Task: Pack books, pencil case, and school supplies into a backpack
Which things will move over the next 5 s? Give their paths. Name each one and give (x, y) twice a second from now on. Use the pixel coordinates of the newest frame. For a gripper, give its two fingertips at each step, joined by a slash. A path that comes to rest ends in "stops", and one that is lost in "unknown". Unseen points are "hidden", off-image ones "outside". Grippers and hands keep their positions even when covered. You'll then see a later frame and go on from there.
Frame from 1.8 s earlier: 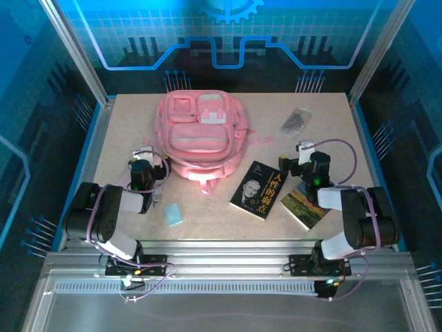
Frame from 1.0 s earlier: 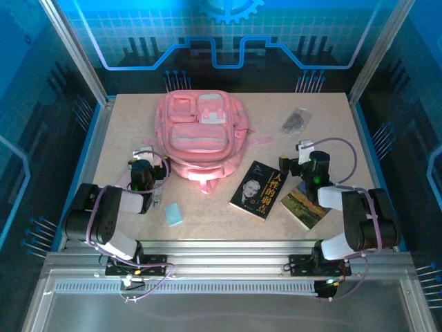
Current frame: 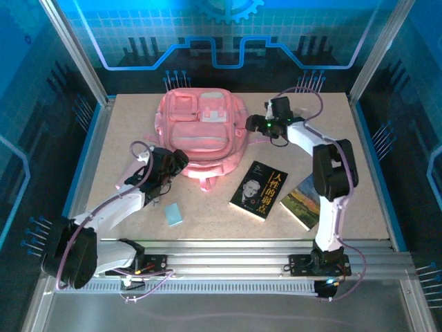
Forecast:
pink backpack: (201, 133) (199, 133) (213, 128) (217, 127) (215, 127) (213, 127) (224, 127) (225, 131) (225, 130) (224, 129) (228, 128)
robot's left gripper: (161, 169)/(179, 154) (171, 177)/(189, 163) (171, 163)/(190, 150) (164, 144)/(184, 134) (162, 150)/(185, 141) (205, 167)/(226, 165) (224, 166)/(238, 166) (230, 162)/(246, 163) (240, 164)/(250, 163) (237, 163)/(247, 162) (231, 158)/(239, 158)
robot's right gripper: (250, 121)/(265, 127) (244, 121)/(246, 122) (251, 132)/(252, 132) (245, 147)/(253, 150) (255, 139)/(264, 144) (253, 139)/(253, 139) (257, 139)/(257, 139) (259, 146)/(259, 147) (256, 145)/(256, 146) (256, 147)/(256, 148) (255, 149)/(255, 149)

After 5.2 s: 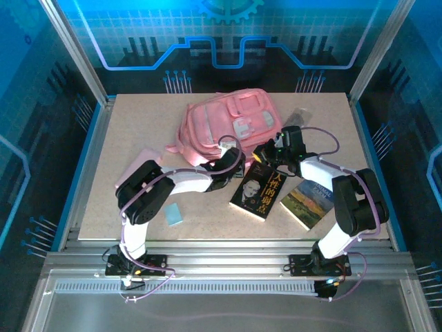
pink backpack: (230, 128) (231, 127) (235, 125) (239, 124) (239, 124) stops
robot's left gripper: (230, 160)/(239, 160) (226, 159)/(236, 161) (227, 156)/(237, 159) (229, 153)/(229, 153) (217, 156)/(217, 157) (202, 167)/(202, 167) (215, 157)/(226, 155) (187, 141)/(203, 135) (196, 147)/(205, 143) stops
robot's right gripper: (254, 149)/(255, 149) (254, 145)/(254, 146) (255, 145)/(255, 146) (255, 144)/(255, 144) (260, 143)/(260, 143) (264, 139)/(264, 139) (260, 144)/(267, 152) (235, 142)/(244, 146) (231, 142)/(241, 145) (222, 151)/(233, 153) (228, 158)/(238, 161)

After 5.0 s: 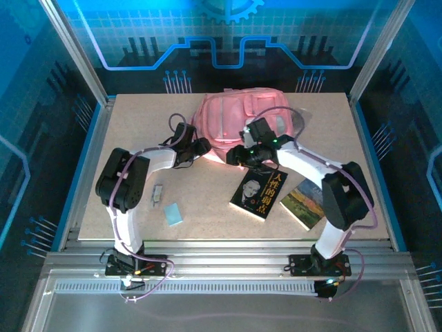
pink backpack: (242, 126) (241, 126) (238, 123) (235, 123) (233, 124) (231, 125) (232, 130) (232, 134) (226, 131) stops
robot's left gripper: (198, 148)/(207, 144) (225, 144)/(236, 145) (225, 151)/(236, 153) (229, 151)/(229, 151) (202, 143)/(203, 143) (209, 141)/(210, 141) (219, 155)/(220, 155) (187, 150)/(188, 150) (181, 145)/(182, 145) (215, 150)/(216, 150) (232, 147)/(233, 147)
robot's right gripper: (228, 157)/(239, 160) (261, 149)/(271, 157) (259, 147)/(266, 155) (260, 147)/(266, 154) (261, 149)/(266, 155) (249, 142)/(259, 152) (235, 154)/(240, 162) (240, 165)/(240, 165) (245, 147)/(246, 148) (256, 125)/(270, 135) (260, 147)/(272, 161)

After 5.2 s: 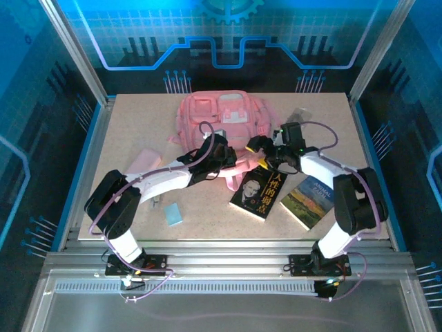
robot's left gripper: (232, 151)/(233, 151) (220, 155)/(221, 155) (170, 152)/(171, 152) (201, 154)/(202, 154) (224, 155)/(225, 155) (217, 165)/(218, 165) (208, 165)/(209, 164) (210, 165)/(211, 165) (192, 179)/(202, 169) (215, 173)/(224, 172) (225, 159)/(232, 161)
robot's right gripper: (249, 143)/(259, 157) (256, 153)/(256, 154) (269, 149)/(269, 149) (260, 135)/(268, 144) (243, 155)/(251, 168) (242, 163)/(242, 163) (243, 162)/(243, 162) (248, 159)/(248, 159) (259, 155)/(259, 156) (256, 148)/(256, 149) (256, 145)/(257, 146)

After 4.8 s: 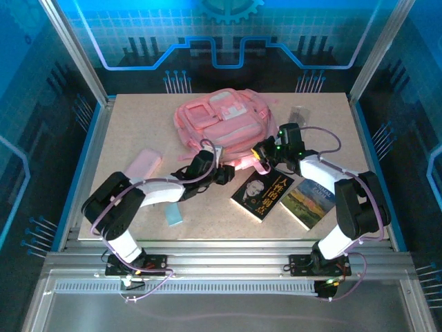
pink backpack: (225, 129) (230, 127) (233, 129) (233, 130) (234, 130) (230, 131) (217, 128) (214, 128) stops
robot's left gripper: (221, 163)/(232, 165) (229, 159)/(229, 159) (210, 162)/(210, 163) (231, 158)/(232, 158) (238, 160)/(239, 160) (203, 158)/(203, 158) (164, 150)/(187, 146) (189, 160)/(213, 158) (226, 177)/(245, 178) (234, 180)/(251, 181) (234, 180)/(251, 181)
robot's right gripper: (255, 146)/(255, 147) (259, 145)/(259, 146) (267, 145)/(267, 145) (270, 125)/(279, 140) (264, 147)/(265, 150) (260, 149)/(260, 149) (224, 141)/(225, 143) (243, 148)/(257, 155) (269, 198)/(283, 207) (265, 194)/(275, 202) (266, 189)/(271, 193)

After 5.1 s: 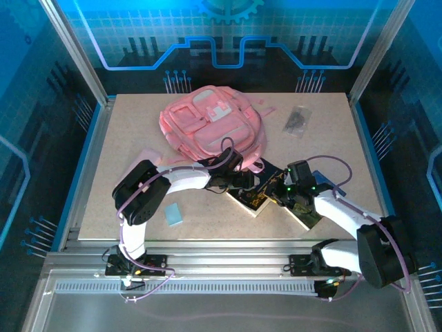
pink backpack: (213, 128) (213, 128) (213, 128) (215, 130) (217, 132) (219, 134) stops
black book with portrait: (258, 186) (262, 185) (267, 189) (271, 192) (275, 195) (278, 198) (279, 198) (277, 185) (273, 171) (260, 152) (246, 133)
book with landscape cover: (313, 199) (313, 199) (315, 200) (317, 201) (319, 202) (321, 203) (322, 204) stops
robot's left gripper: (235, 180)/(251, 180) (234, 178)/(251, 176) (237, 177)/(252, 170) (255, 183)/(267, 175) (256, 188)/(267, 179) (263, 186)/(270, 177) (263, 190)/(268, 186) (265, 185)/(265, 185) (256, 151)/(257, 150) (230, 125)/(230, 124) (231, 123)/(231, 122)
robot's right gripper: (267, 189)/(270, 192) (269, 182)/(269, 182) (274, 183)/(274, 183) (275, 181)/(275, 181) (278, 188)/(278, 188) (289, 205)/(292, 209) (287, 204)/(297, 215) (283, 202)/(290, 210) (280, 158)/(296, 173) (258, 139)/(266, 156) (246, 124)/(245, 144)

